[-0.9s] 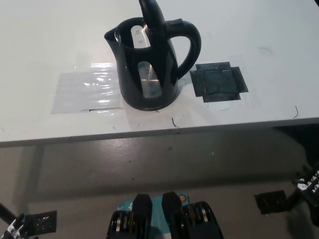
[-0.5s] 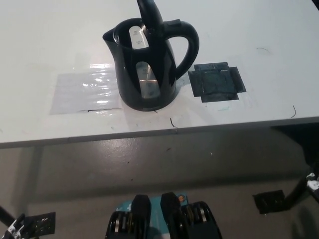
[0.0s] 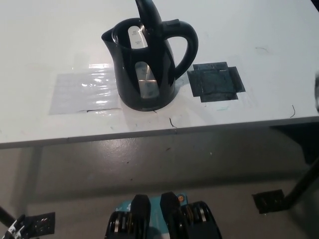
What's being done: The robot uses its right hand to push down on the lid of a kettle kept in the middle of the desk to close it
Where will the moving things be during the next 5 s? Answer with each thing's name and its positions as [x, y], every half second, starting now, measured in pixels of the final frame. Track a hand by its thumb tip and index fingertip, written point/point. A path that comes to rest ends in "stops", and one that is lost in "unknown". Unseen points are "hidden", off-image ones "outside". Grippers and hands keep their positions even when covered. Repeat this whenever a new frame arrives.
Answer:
black kettle lid: [149, 12] [153, 10] [150, 10] [150, 10] [147, 11] [139, 14] [131, 26] [129, 28] [133, 27] [143, 29] [146, 31]
right robot hand: outside outside outside outside outside outside [105, 6]/[139, 0] [99, 3]/[127, 0] [76, 8]/[104, 0] [80, 20]/[103, 0] [84, 28]/[104, 0]
left robot hand: [38, 238]/[24, 216] [38, 238]/[26, 216] [39, 237]/[24, 213] [40, 236]/[26, 212] [43, 236]/[28, 212] [43, 236]/[28, 212] [41, 237]/[29, 210] [46, 235]/[36, 206] [55, 230]/[42, 204] [54, 230]/[41, 203] [51, 232]/[39, 205]

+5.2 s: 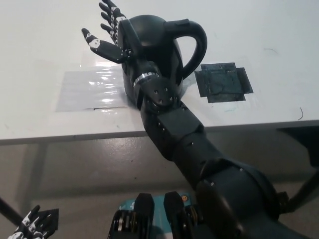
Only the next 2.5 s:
black kettle lid: [145, 30] [136, 29] stops
right robot hand: [83, 29]/[103, 0] [98, 15]/[129, 0] [170, 50]/[192, 2] [253, 138]/[284, 90] [272, 140]/[292, 108] [288, 139]/[307, 117]
left robot hand: [50, 234]/[38, 206] [45, 235]/[36, 208] [49, 235]/[34, 211] [45, 237]/[29, 213] [40, 230]/[23, 208] [41, 221]/[24, 198]

